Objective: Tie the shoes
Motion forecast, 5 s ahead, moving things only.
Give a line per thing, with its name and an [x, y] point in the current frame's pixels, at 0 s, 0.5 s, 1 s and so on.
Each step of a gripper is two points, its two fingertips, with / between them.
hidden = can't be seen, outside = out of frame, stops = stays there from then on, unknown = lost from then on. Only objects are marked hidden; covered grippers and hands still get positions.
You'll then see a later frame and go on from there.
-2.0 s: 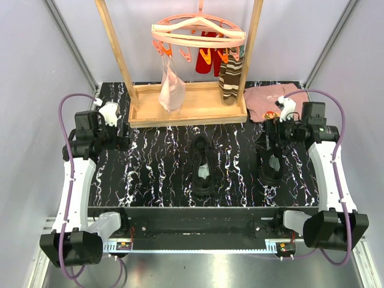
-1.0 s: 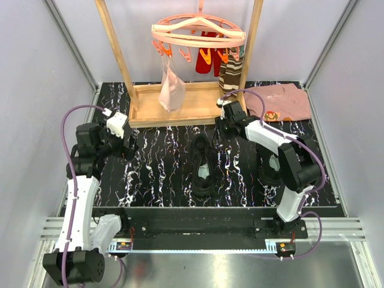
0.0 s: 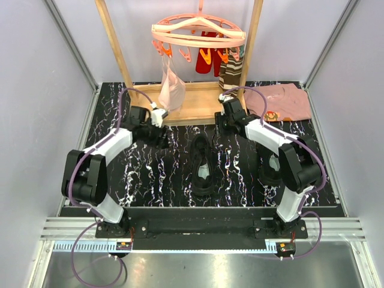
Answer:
robot's left gripper: [159, 142]/[169, 146] [170, 151]/[178, 152] [174, 152]/[180, 153] [176, 148]/[176, 148] [171, 146]/[178, 148] [171, 150]/[178, 150] [173, 148]/[173, 148] [172, 142]/[172, 142] [172, 144]/[172, 144] [171, 136]/[171, 136] [168, 141]/[168, 141]
robot's right gripper: [216, 133]/[222, 132] [219, 136]/[225, 135] [220, 136]/[226, 135] [220, 138]/[226, 137] [219, 137]/[225, 136] [219, 137]/[226, 136] [218, 137]/[225, 137] [212, 134]/[218, 133] [213, 135]/[216, 135] [216, 135]/[216, 135] [214, 123]/[214, 123]

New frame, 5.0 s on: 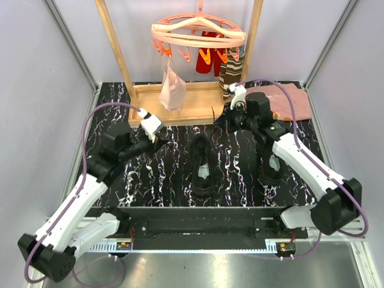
black shoelace: [199, 146] [193, 154] [196, 150] [200, 147] [188, 159] [185, 161] [195, 157] [191, 162] stops
robot's left gripper: [169, 140]/[169, 140] [165, 159]/[165, 159] [171, 161]/[171, 161] [187, 150]/[187, 150] [174, 171]/[174, 171] [170, 182]/[170, 182] [172, 135]/[172, 135] [168, 136]/[168, 136] [166, 145]/[166, 145] stops
robot's right gripper: [215, 123]/[215, 123] [187, 144]/[187, 144] [195, 131]/[195, 131] [206, 122]/[206, 122] [166, 147]/[166, 147] [156, 155]/[161, 149] [194, 132]/[201, 124] [182, 167]/[184, 160] [170, 176]/[172, 171] [165, 176]/[167, 170] [165, 171]/[165, 171]

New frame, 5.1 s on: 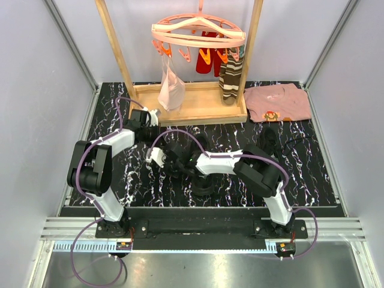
black shoelace: [188, 163] [191, 162] [194, 161] [199, 163] [199, 163] [198, 161] [197, 161] [197, 161] [197, 161] [197, 159] [197, 156]
robot's left gripper: [167, 145]/[167, 145] [165, 145]/[165, 145] [163, 168]/[163, 168] [168, 169]/[168, 169] [169, 169]/[169, 169] [169, 168]/[169, 168] [169, 169]/[169, 169] [169, 169]/[169, 169] [168, 169]/[168, 169] [168, 169]/[171, 169] [178, 151]/[183, 150]
robot's right gripper: [166, 171]/[166, 171] [175, 148]/[175, 148] [204, 157]/[204, 157] [210, 164]/[210, 164] [210, 166]/[210, 166] [208, 161]/[208, 161] [206, 159]/[206, 159] [207, 159]/[207, 159] [208, 161]/[208, 161] [206, 155]/[206, 155] [205, 154]/[205, 154]

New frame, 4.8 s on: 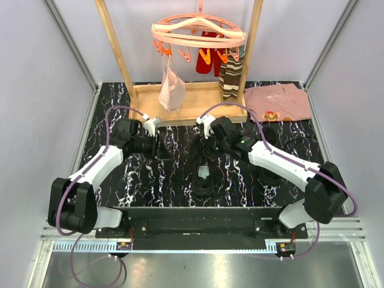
black shoelace: [196, 158] [199, 155] [200, 154] [201, 153] [201, 153] [193, 153] [188, 154] [187, 155] [188, 153] [192, 147] [197, 146]
robot's left gripper: [168, 157]/[173, 158] [187, 151]/[191, 148] [197, 148]/[201, 145] [202, 147]/[203, 145] [202, 145]/[202, 145] [187, 135]/[187, 135] [185, 138]/[185, 138] [185, 142]/[185, 142] [185, 143]/[185, 143] [181, 135]/[181, 135] [159, 123]/[159, 123]
robot's right gripper: [205, 153]/[205, 153] [204, 154]/[204, 154] [204, 153]/[204, 153] [204, 153]/[204, 153] [202, 153]/[207, 149] [187, 159]/[193, 149] [164, 181]/[167, 171] [164, 182]/[167, 171] [166, 173]/[166, 173] [185, 134]/[185, 134] [233, 133]/[233, 133]

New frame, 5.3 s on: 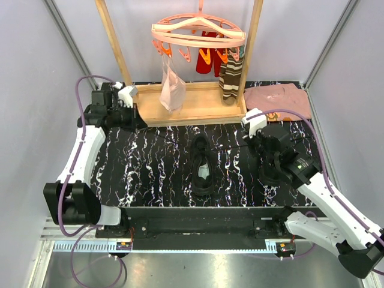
black shoelace: [199, 149] [197, 151] [197, 153] [197, 154] [196, 154] [198, 158] stops
robot's left gripper: [147, 125]/[147, 125] [134, 132]/[134, 132] [133, 141]/[133, 141] [125, 138]/[125, 138] [121, 138]/[121, 138] [133, 155]/[133, 155] [137, 159]/[143, 158] [130, 121]/[144, 138] [164, 156]/[165, 174] [166, 163]/[166, 177] [172, 168]/[170, 179]
robot's right gripper: [248, 138]/[248, 138] [256, 152]/[256, 152] [259, 159]/[259, 159] [265, 155]/[265, 155] [264, 158]/[264, 158] [252, 162]/[252, 162] [237, 163]/[246, 153] [232, 145]/[245, 128] [231, 178]/[232, 161] [231, 175]/[231, 164] [232, 168]/[232, 168]

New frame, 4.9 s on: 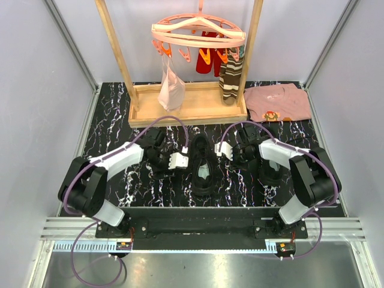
robot's left gripper: [171, 166]/[169, 178] [170, 168]/[170, 174] [154, 165]/[154, 165] [157, 163]/[157, 163] [167, 156]/[168, 164] [183, 161]/[183, 168] [187, 163]/[187, 165] [187, 160]/[187, 160] [191, 155]/[191, 155] [191, 153]/[191, 153] [187, 152]/[187, 152]
robot's right gripper: [231, 168]/[231, 168] [234, 168]/[234, 168] [236, 168]/[236, 168] [236, 168]/[236, 168] [231, 166]/[234, 152] [227, 166]/[232, 155] [227, 167]/[232, 156] [228, 168]/[232, 159] [227, 170]/[230, 163] [224, 168]/[227, 161] [228, 166]/[228, 166]

